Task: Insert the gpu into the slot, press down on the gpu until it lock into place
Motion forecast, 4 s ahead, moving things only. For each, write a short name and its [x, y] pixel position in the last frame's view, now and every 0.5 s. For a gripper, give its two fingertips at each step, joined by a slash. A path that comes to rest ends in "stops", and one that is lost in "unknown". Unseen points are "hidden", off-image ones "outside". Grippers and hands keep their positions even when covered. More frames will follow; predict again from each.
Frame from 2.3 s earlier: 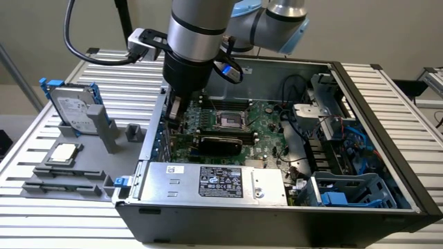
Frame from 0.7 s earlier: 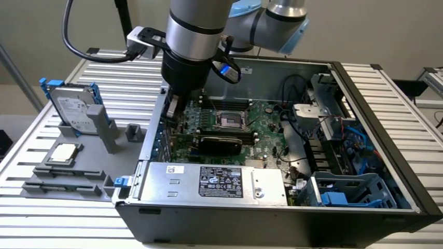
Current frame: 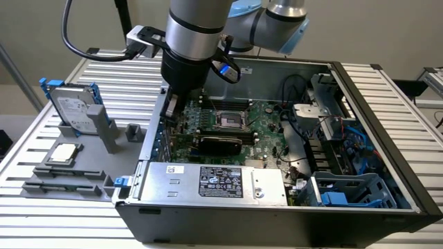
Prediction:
gripper: [172, 123]/[172, 123] [172, 123]/[172, 123] [172, 123]/[172, 124] [172, 124]/[172, 124] [171, 124]/[171, 124] [172, 123]/[172, 123] [177, 122]/[177, 122] [185, 122]/[185, 123] [194, 123]/[194, 123]

